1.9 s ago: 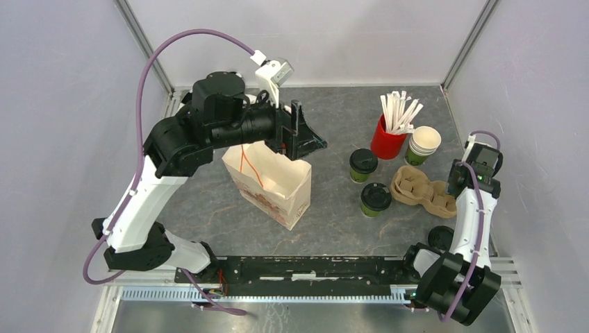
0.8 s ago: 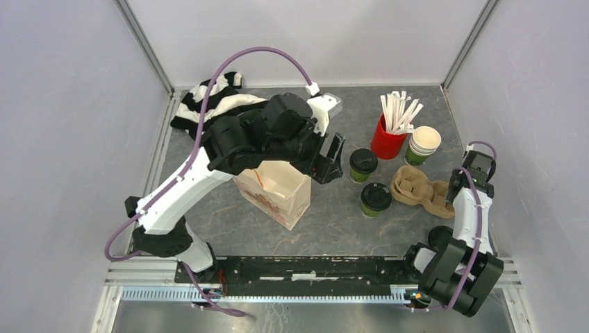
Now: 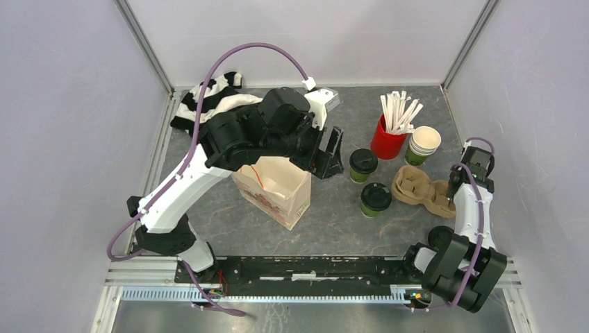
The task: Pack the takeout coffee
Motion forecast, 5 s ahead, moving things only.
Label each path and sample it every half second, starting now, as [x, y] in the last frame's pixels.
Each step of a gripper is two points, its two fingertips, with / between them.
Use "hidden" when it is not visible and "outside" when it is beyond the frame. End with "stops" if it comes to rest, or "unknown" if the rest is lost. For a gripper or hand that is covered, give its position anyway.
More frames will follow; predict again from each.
brown pulp cup carrier: [425, 191] [434, 151] [442, 111] [390, 101] [336, 125] [335, 127] [333, 128] [334, 116] [333, 119] [331, 137] [331, 147]
robot's left gripper: [319, 156]/[343, 170] [321, 157]/[344, 170] [319, 153]/[342, 165] [279, 116]/[303, 117] [305, 113]/[317, 106] [312, 122]/[318, 117] [312, 124]/[312, 124] [309, 120]/[309, 120] [313, 113]/[313, 113] [305, 134]/[305, 134] [304, 144]/[304, 144]
robot's right gripper: [460, 200]/[460, 200] [470, 187]/[470, 187] [500, 132]/[500, 132] [422, 96]/[422, 96] [366, 102]/[366, 102] [362, 103]/[362, 103] [360, 105]/[360, 105] [358, 106]/[382, 101] [364, 96]/[384, 90] [371, 109]/[375, 108] [371, 120]/[371, 119]

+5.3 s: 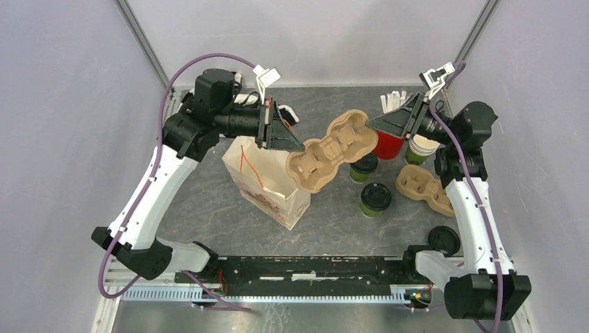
paper bag with orange handles: [268, 181] [268, 181] [268, 181] [268, 181] [268, 181] [268, 181] [268, 181] [269, 182] [273, 184] [276, 187] [274, 191]
brown pulp cup carrier: [331, 151] [331, 153] [331, 157] [330, 159] [331, 155] [335, 142] [328, 140] [319, 138] [305, 136] [292, 148] [294, 160]
robot's left gripper: [304, 148]/[304, 148] [304, 151]/[304, 151] [304, 153]/[304, 153] [303, 155]/[303, 155] [263, 115]/[285, 113] [216, 142]/[243, 135] [238, 149]/[242, 148] [234, 154]/[234, 154] [237, 166]/[239, 164] [237, 178]/[240, 175] [236, 184]/[239, 182]
robot's right gripper: [367, 121]/[367, 122] [365, 127]/[364, 127] [364, 130]/[364, 130] [363, 134]/[363, 134] [368, 126]/[368, 126] [373, 116]/[373, 116] [373, 118]/[373, 118] [353, 117]/[353, 117] [341, 104]/[341, 104] [316, 138]/[316, 138] [329, 145]/[329, 145]

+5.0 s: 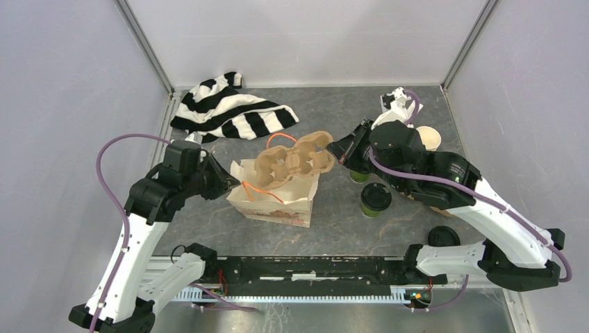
paper bag with orange handles: [274, 191] [273, 186] [273, 180] stops
brown pulp cup carrier: [294, 160] [280, 157] [272, 153] [274, 160] [271, 164] [271, 170] [272, 176] [272, 181] hidden hidden hidden
robot's left gripper: [236, 184]/[239, 182] [237, 184]/[241, 182] [231, 181]/[240, 176] [232, 176]/[235, 175] [233, 179]/[234, 178] [233, 179]/[234, 178] [235, 177]/[236, 177] [235, 177]/[236, 177] [235, 177]/[236, 177] [233, 178]/[235, 177] [225, 176]/[234, 172]
robot's right gripper: [329, 145]/[329, 145] [294, 130]/[294, 130] [305, 130]/[305, 130] [296, 139]/[296, 139] [289, 146]/[289, 146] [286, 151]/[286, 151] [282, 160]/[282, 160] [281, 165]/[281, 165] [278, 166]/[278, 166] [276, 160]/[292, 157] [303, 145]/[328, 139]

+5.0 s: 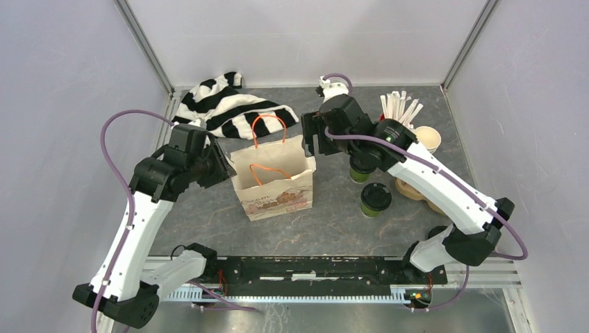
paper bag with orange handles: [272, 178] [271, 172] [267, 158] [269, 170] [273, 166] stops
brown pulp cup carrier: hidden hidden [264, 156] [267, 168] [275, 181] [276, 182] hidden hidden hidden hidden hidden
robot's left gripper: [225, 176]/[234, 172] [232, 164]/[232, 164] [232, 172]/[232, 172] [232, 168]/[232, 168] [237, 169]/[237, 169] [220, 168]/[240, 157] stops
robot's right gripper: [302, 145]/[328, 139] [304, 144]/[304, 144] [315, 155]/[315, 155] [305, 148]/[305, 147] [304, 146]/[327, 137] [362, 171]/[391, 165] [364, 201]/[391, 193] [364, 202]/[391, 196] [366, 197]/[392, 192] stops

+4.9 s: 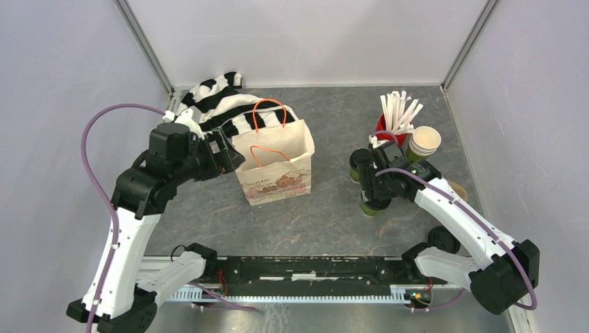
paper bag with orange handles: [273, 164] [273, 164] [273, 164] [273, 164] [273, 164] [271, 165] [270, 168] [273, 179] [272, 184] stops
green coffee cup with black lid: [375, 200] [373, 194] [342, 142] [319, 122] [300, 131] [291, 146] [284, 162] hidden hidden hidden hidden
robot's left gripper: [219, 165]/[243, 158] [209, 163]/[235, 153] [221, 157]/[241, 150] [231, 152]/[243, 148] [231, 147]/[239, 146] [237, 137]/[237, 137] [240, 144]/[240, 144] [235, 155]/[235, 155] [235, 160]/[235, 160] [235, 162]/[235, 162] [236, 166]/[236, 166]
robot's right gripper: [365, 196]/[389, 192] [367, 192]/[389, 187] [348, 145]/[368, 134] [321, 114]/[338, 100] [305, 133]/[319, 115] [294, 150]/[306, 128] [282, 175]/[291, 149] [273, 199]/[276, 172] [274, 205]/[272, 180] [274, 202]/[273, 177] [274, 196]/[270, 173]

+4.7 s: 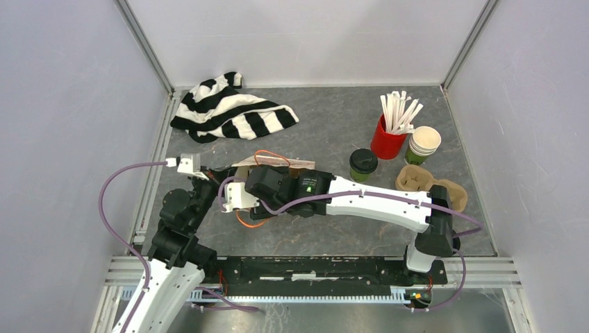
robot's left gripper: [235, 164]/[235, 164] [237, 167]/[237, 167] [239, 169]/[239, 169] [240, 170]/[240, 170] [241, 171]/[241, 171] [244, 173]/[244, 173] [242, 175]/[242, 175] [242, 174]/[242, 174] [243, 173]/[243, 173] [243, 172]/[243, 172] [242, 167]/[242, 167]
robot's right gripper: [274, 198]/[273, 174] [277, 197]/[273, 173] [290, 187]/[286, 165] [293, 183]/[291, 161] [288, 180]/[286, 158] [276, 190]/[274, 167] [280, 188]/[277, 166] [292, 182]/[289, 160] [291, 177]/[289, 156] stops

